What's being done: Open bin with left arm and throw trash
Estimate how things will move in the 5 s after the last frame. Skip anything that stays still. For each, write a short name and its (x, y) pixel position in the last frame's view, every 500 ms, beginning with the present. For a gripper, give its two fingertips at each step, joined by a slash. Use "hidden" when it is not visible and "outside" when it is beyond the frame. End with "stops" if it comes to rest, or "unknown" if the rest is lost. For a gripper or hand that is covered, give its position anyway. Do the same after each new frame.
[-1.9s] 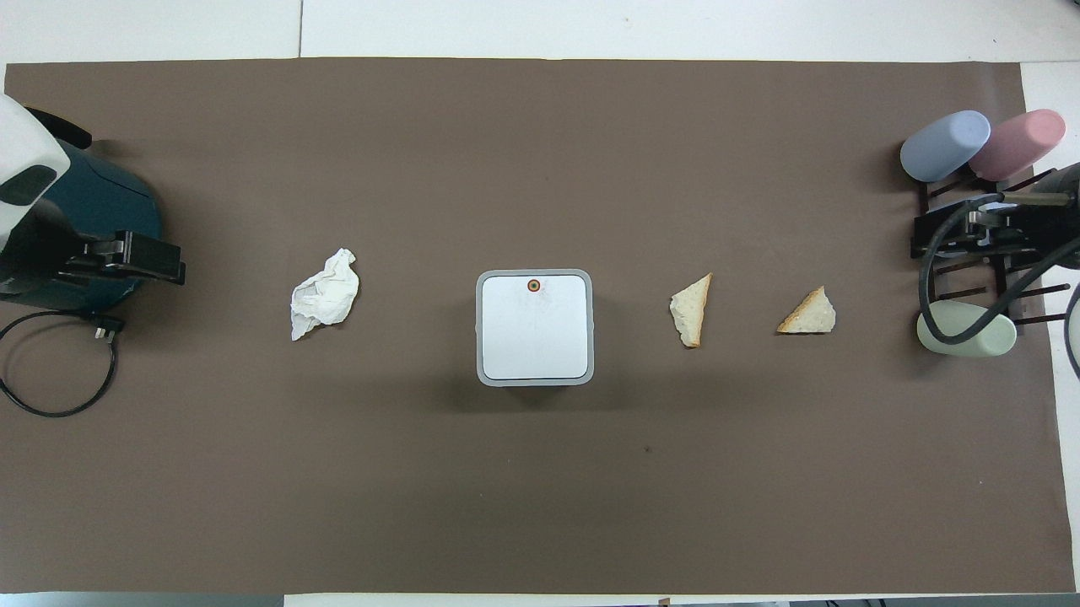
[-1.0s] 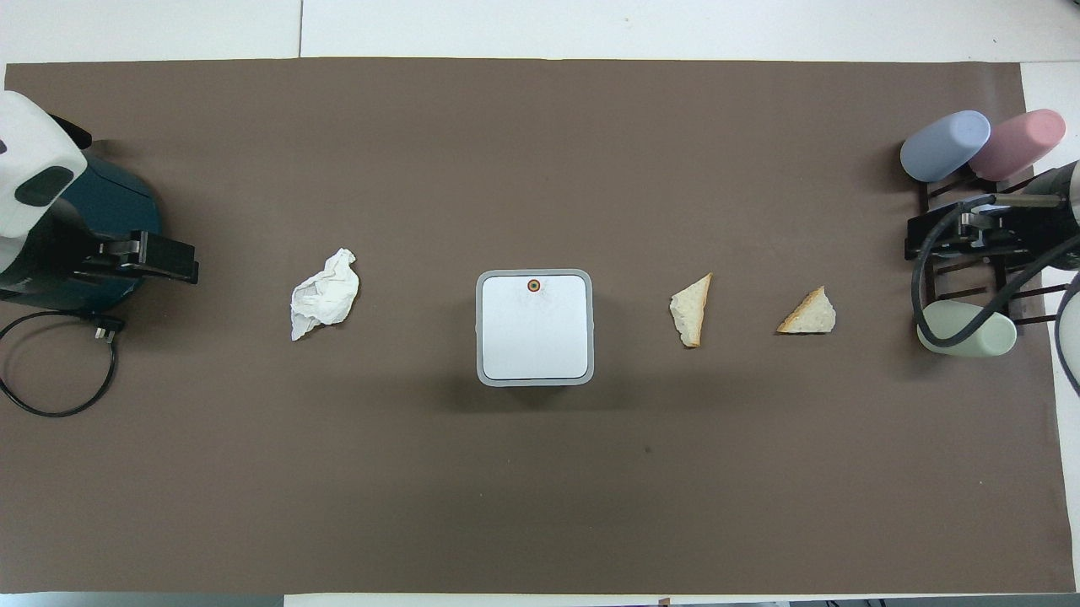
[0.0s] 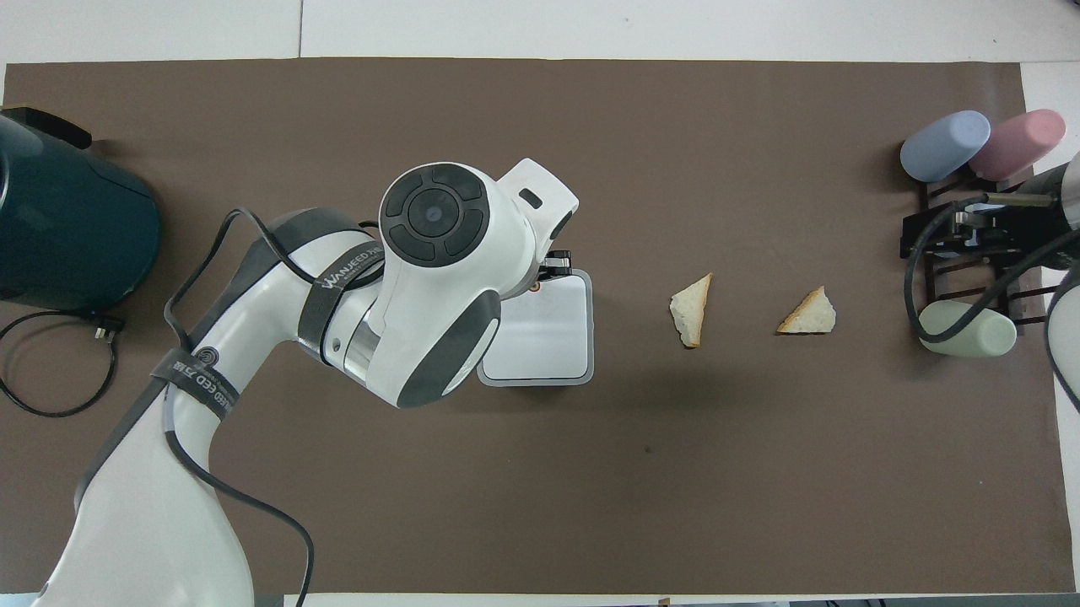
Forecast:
white bin lid: (535, 327) (535, 327) (535, 327) (535, 327) (535, 328) (535, 367) stops
crumpled white tissue: hidden hidden hidden hidden hidden hidden hidden (324, 295) (323, 295) (318, 290) (319, 260)
narrow bread piece: (690, 310) (690, 310) (690, 310) (690, 310) (690, 310) (687, 310) (689, 290) (643, 280) (546, 298) (532, 327) (542, 327)
robot's left gripper: (524, 271)/(522, 271) (535, 278)/(534, 279) (538, 290)/(537, 290) (538, 291)/(537, 291) (538, 291)/(537, 291) (468, 272)/(467, 272) (318, 256)/(281, 247) (346, 295)/(291, 274) (345, 303)/(298, 283) (325, 294)/(321, 292) (313, 259)/(310, 258)
robot's right gripper: (1000, 256)/(906, 248) (876, 255)/(795, 241) (814, 260)/(748, 241) (765, 280)/(708, 253) (725, 289)/(677, 260) (709, 291)/(677, 273) (706, 268)/(702, 266) (666, 237)/(662, 233) (566, 268)/(562, 264) (555, 302)/(551, 297) (588, 314)/(545, 271)

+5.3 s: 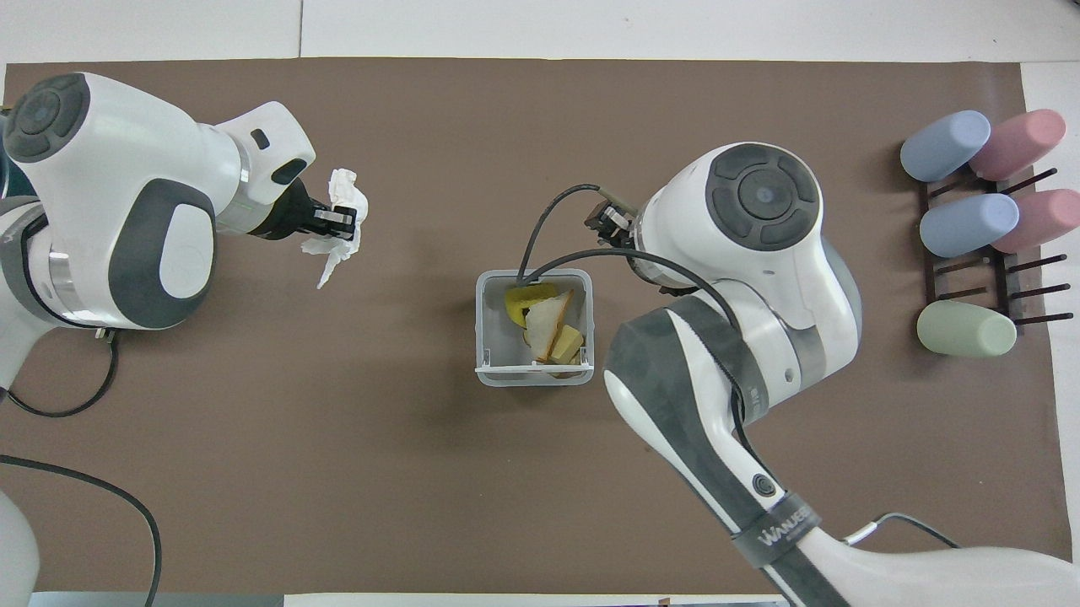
crumpled white tissue: (337, 226) (485, 273) (520, 325) (521, 320) (520, 314) stops
triangular bread piece: hidden hidden (808, 314) (808, 314) (807, 314) (789, 295) (672, 266) (576, 281) (547, 311) (545, 329) (549, 336)
robot's left gripper: (347, 227)/(344, 227) (498, 273)/(494, 272) (536, 310)/(533, 309) (542, 313)/(516, 307) (547, 301)/(485, 288) (375, 220)/(304, 219) (213, 239)/(128, 241) (125, 280)/(32, 285) (140, 297)/(47, 299) (144, 269)/(48, 268) (147, 260)/(53, 260)
robot's right gripper: (663, 285)/(607, 240) (773, 290)/(719, 248) (831, 331)/(790, 285) (814, 342)/(778, 294) (799, 333)/(782, 309) (790, 312)/(782, 302) (661, 263)/(653, 251) (564, 281)/(558, 268) (534, 318)/(527, 306) (539, 330)/(523, 291) (582, 310)/(551, 243)

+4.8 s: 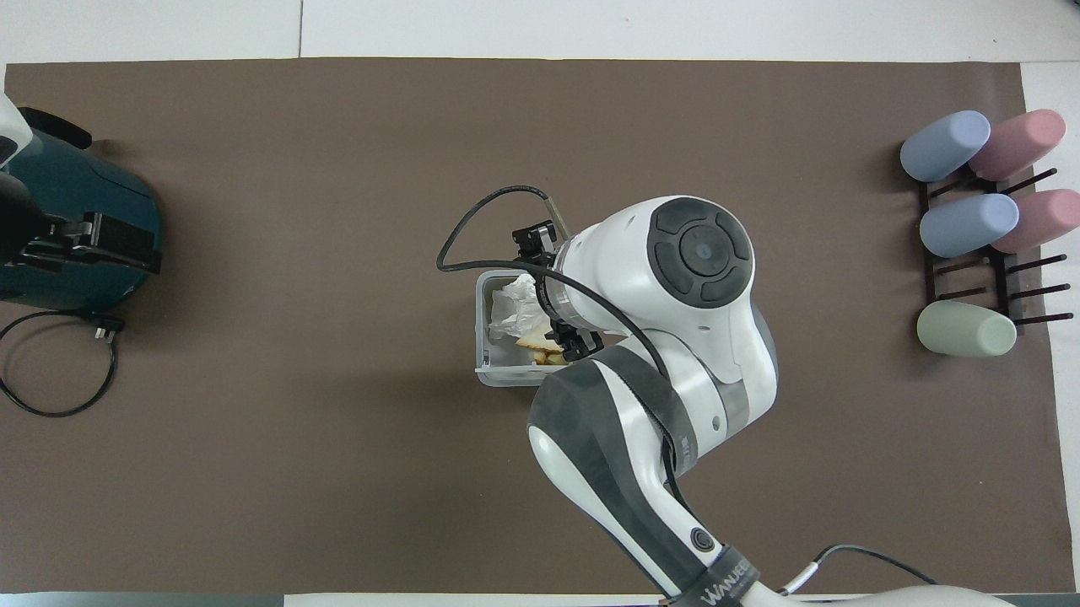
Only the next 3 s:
robot's left gripper: (148, 259)/(54, 259) (147, 267)/(53, 267) (147, 273)/(53, 272) (152, 289)/(58, 287) stops
robot's right gripper: (552, 332)/(523, 265) (644, 277)/(600, 218) (783, 238)/(722, 198) (885, 231)/(812, 201) (939, 230)/(854, 212) (1029, 256)/(933, 243) (1045, 285)/(945, 273)

